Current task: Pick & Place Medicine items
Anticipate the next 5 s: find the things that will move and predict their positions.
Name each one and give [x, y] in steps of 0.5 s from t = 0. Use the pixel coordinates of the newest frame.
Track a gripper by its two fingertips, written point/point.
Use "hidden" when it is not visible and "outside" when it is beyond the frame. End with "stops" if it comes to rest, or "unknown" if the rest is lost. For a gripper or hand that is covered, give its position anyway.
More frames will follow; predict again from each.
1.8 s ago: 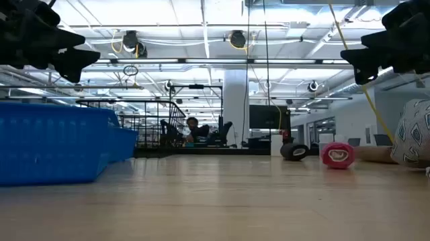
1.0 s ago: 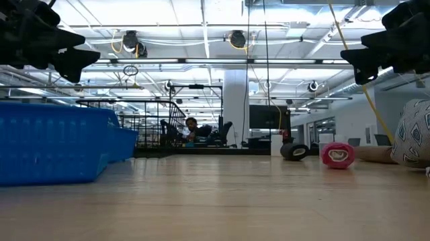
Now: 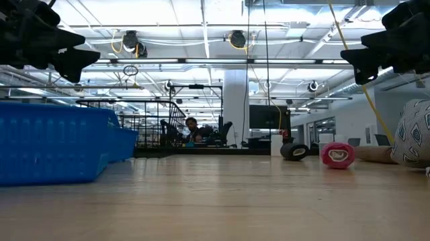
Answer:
robot's right gripper: [360, 73]/[344, 82] [360, 73]/[344, 82] [360, 73]/[344, 82] [360, 73]/[344, 82] [360, 73]/[344, 82] [360, 73]/[344, 82] [364, 9]/[346, 32] outside outside outside outside

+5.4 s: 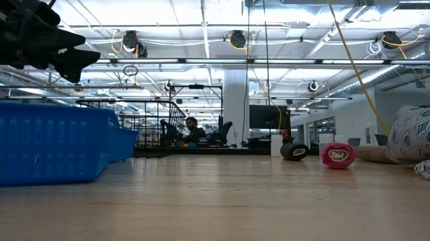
patterned grey hospital gown: [413, 138] [396, 113] [380, 87] [329, 61] [257, 33] [214, 14] [234, 29] [263, 62] [257, 68] [237, 59] [219, 48]
pink bandage roll: [337, 155] [326, 155] [315, 154] [294, 153] [266, 153] [255, 152] [263, 153] [258, 152] stops
robot's left gripper: [101, 56]/[85, 40] [101, 56]/[85, 41] [101, 55]/[85, 40] [101, 56]/[85, 41] [101, 56]/[85, 41] [102, 34]/[86, 11] [108, 16]/outside outside outside outside outside

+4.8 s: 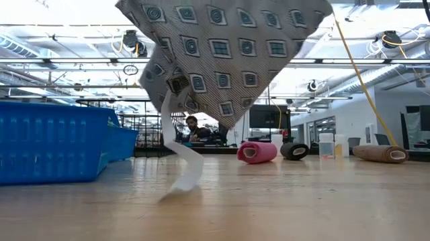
patterned grey hospital gown: [222, 52] [215, 41] [208, 32] [200, 28] [149, 48] [159, 87] [148, 86] [141, 101] [138, 119] [135, 121] [132, 118]
robot's left gripper: outside [242, 7]/outside [244, 1]/outside outside [166, 41]/[170, 38] [170, 84]/[174, 81] [160, 83]/[164, 80] [149, 106]/[153, 104] [149, 122]/[158, 117] [141, 122]/[159, 112] [138, 110]/[155, 99]
robot's right gripper: outside outside outside outside outside outside/[331, 2] [335, 3]/[330, 10] [335, 2]/[331, 8] [334, 7]/[330, 12] [333, 10]/[329, 15] [333, 13]/[329, 17]

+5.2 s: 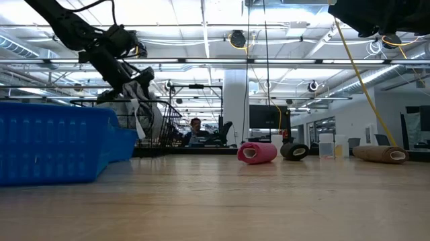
patterned grey hospital gown: [131, 116] [132, 115] [130, 110] [136, 122] [136, 126] [137, 124] [139, 127] stops
robot's left gripper: [135, 112]/[152, 102] [141, 105]/[158, 96] [137, 96]/[155, 90] [135, 109]/[154, 106] [139, 111]/[155, 109] [146, 105]/[155, 103] [138, 99]/[157, 95] [135, 40]/[149, 21] outside [109, 17]/outside [109, 38]/[97, 15]
robot's right gripper: [333, 13]/[329, 18] [333, 15]/[328, 19] [333, 16]/[328, 20] [333, 16]/[328, 20] [333, 16]/[328, 20] [333, 18]/[328, 22] [333, 18]/[328, 22] [328, 26]/[326, 29] [339, 14]/[336, 21] outside outside

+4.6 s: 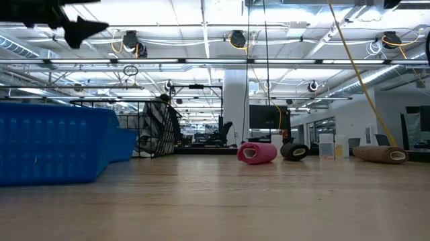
brown bandage roll: [380, 154] [380, 154] [380, 154] [380, 154] [379, 154] [374, 153] [359, 149] [329, 123] [291, 73] [272, 69] [266, 64]
robot's left gripper: [111, 27]/[102, 1] [110, 43]/[99, 20] [111, 47]/[101, 25] [111, 48]/[101, 26] [111, 47]/[101, 27] [111, 51]/[101, 33] [111, 52]/[101, 33] [111, 53]/[104, 30] [126, 56]/[119, 28] [174, 57]/[168, 28] [229, 43]/[223, 12]
robot's right gripper: outside outside outside/[342, 1] [341, 98]/[345, 99] [379, 140]/[388, 137] [371, 165]/[390, 164] [363, 166]/[376, 167] [337, 139]/[339, 140] [298, 93]/[297, 94] [280, 96]/[280, 96] [274, 96]/[273, 95]

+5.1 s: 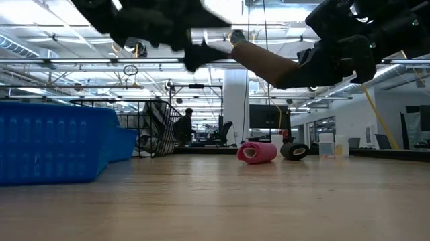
brown bandage roll: [265, 64] [265, 63] [264, 64] [255, 46] [249, 27] [249, 29] [249, 31] [250, 40] [252, 51] stops
robot's left gripper: [234, 55]/[231, 27] [254, 65]/[256, 38] [255, 54]/[256, 48] [246, 39]/[246, 37] [237, 22]/[237, 19] [237, 21]/[237, 18] [237, 21]/[237, 18] [227, 47]/[226, 35] [235, 32]/[233, 14] [256, 59]/[257, 48] [255, 58]/[255, 51]
robot's right gripper: [274, 95]/[273, 94] [273, 93]/[272, 92] [274, 94]/[273, 94] [293, 90]/[290, 93] [276, 54]/[277, 58] [270, 23]/[269, 35] [263, 30]/[263, 33] [264, 47]/[264, 48] [266, 59]/[266, 60] stops

